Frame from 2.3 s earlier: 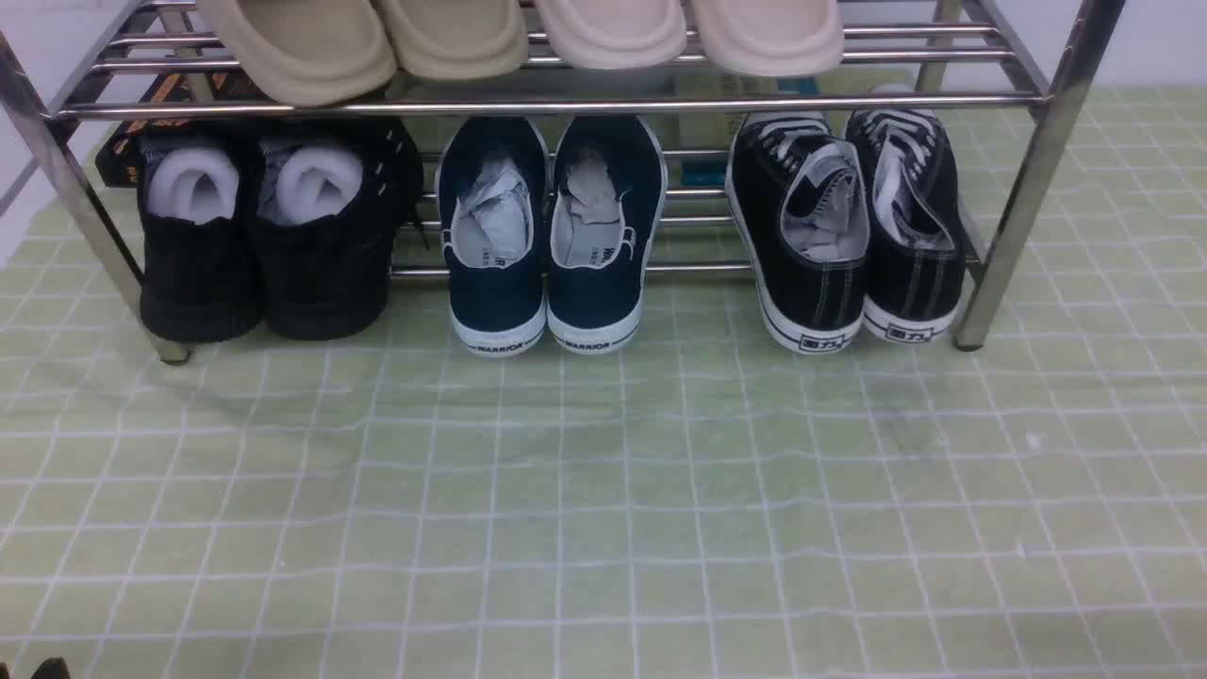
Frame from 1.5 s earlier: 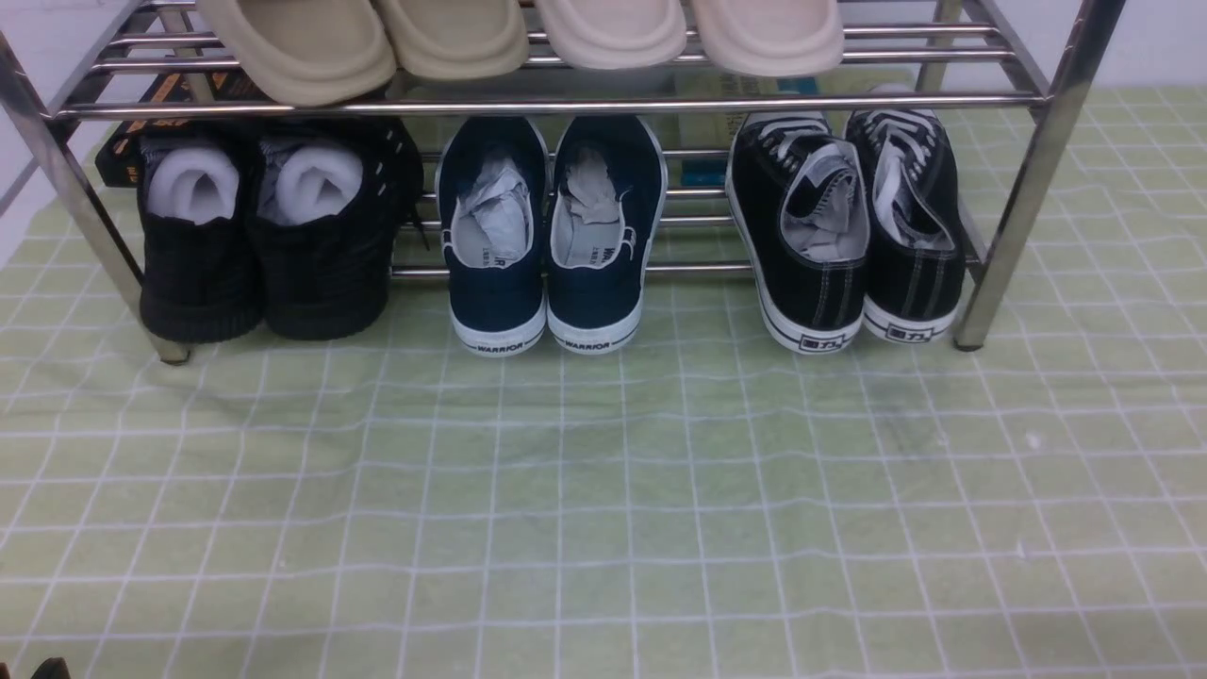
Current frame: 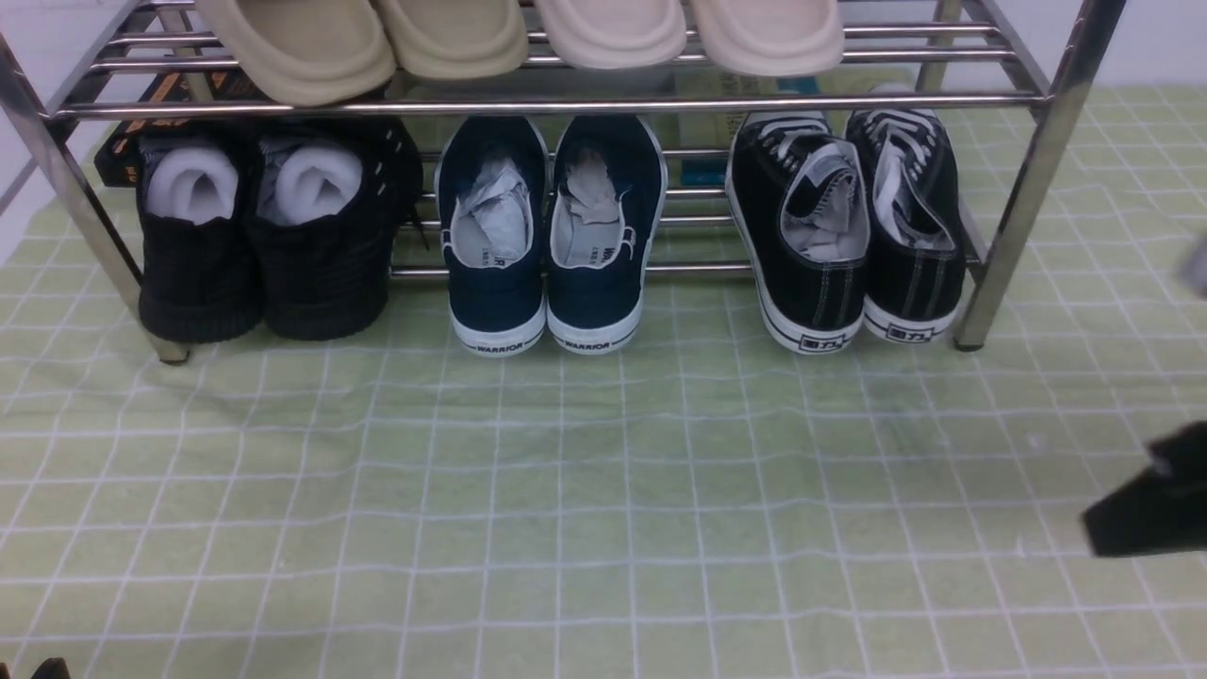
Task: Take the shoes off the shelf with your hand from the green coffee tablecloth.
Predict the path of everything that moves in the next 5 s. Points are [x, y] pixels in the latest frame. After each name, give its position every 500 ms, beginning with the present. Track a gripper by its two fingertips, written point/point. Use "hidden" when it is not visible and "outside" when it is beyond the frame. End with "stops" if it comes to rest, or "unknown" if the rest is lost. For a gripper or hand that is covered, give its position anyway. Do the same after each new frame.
black canvas sneaker with white laces: [798, 228] [798, 228] [798, 228] [798, 228] [796, 236] [838, 306] [844, 478] [764, 455] [737, 471] [717, 491] [711, 500]
robot's right gripper: [1099, 535]/[1102, 535] [823, 417]/[825, 417] [794, 270]/[829, 259] [749, 267]/[804, 241] [773, 278]/[775, 277] [835, 301]/[838, 299] [817, 515]/[821, 514] [719, 487]/[723, 485] [685, 504]/[690, 503] [629, 552]/[666, 549] [790, 394]/[808, 387]

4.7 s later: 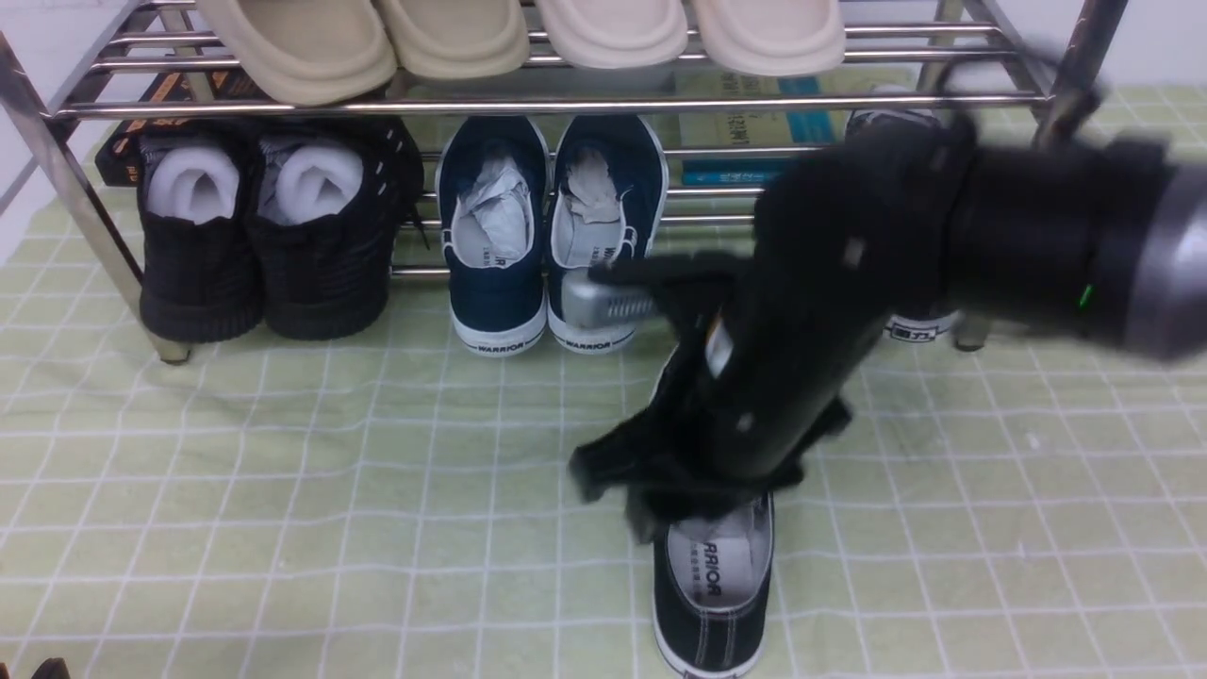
black canvas sneaker with white laces: [907, 219] [907, 219] [907, 219] [909, 224] [919, 263] [926, 354] [912, 417] [894, 418] [864, 453] [857, 468] [853, 479]
robot's right gripper: [635, 528]/[696, 512] [867, 343]/[867, 343] [863, 236]/[902, 223] [842, 265]/[887, 245] [902, 304]/[905, 303] [898, 486]/[901, 484] [876, 464]/[881, 462] [861, 470]/[868, 467] [824, 512]/[832, 509] [816, 525]/[834, 521] [856, 542]/[909, 508]

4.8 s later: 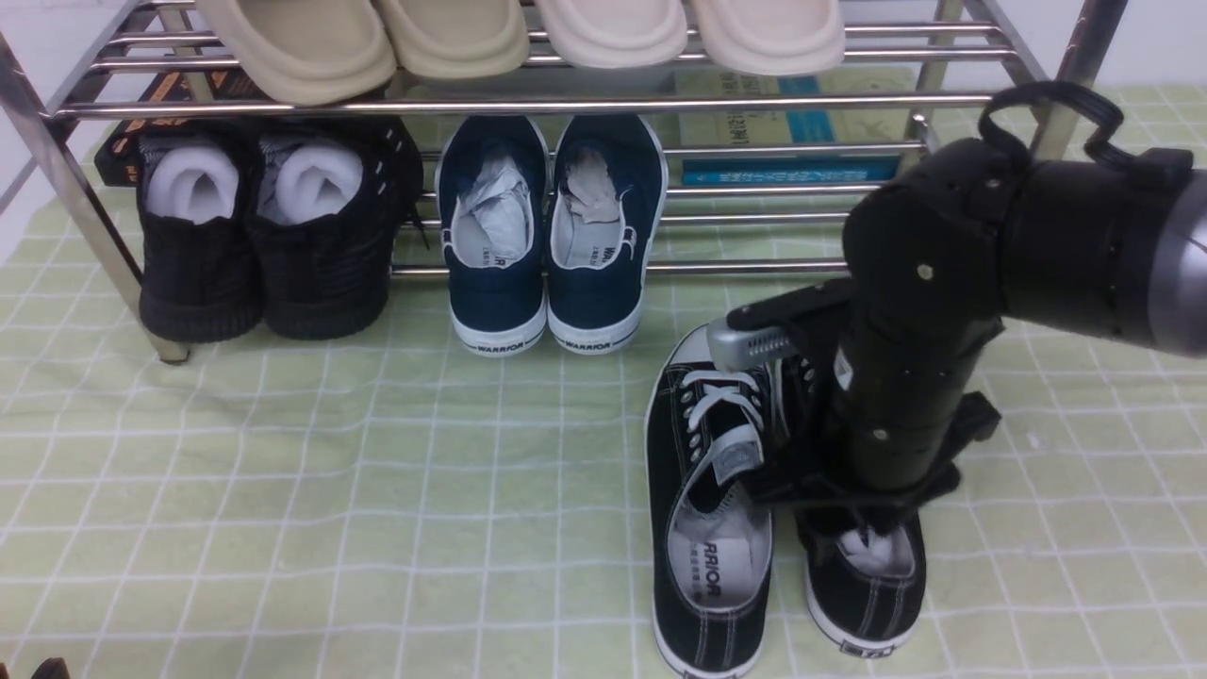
robot's right gripper: [809, 547]/[868, 525] [970, 458]/[987, 446] [1178, 479]/[1178, 479] outside outside outside outside outside stops

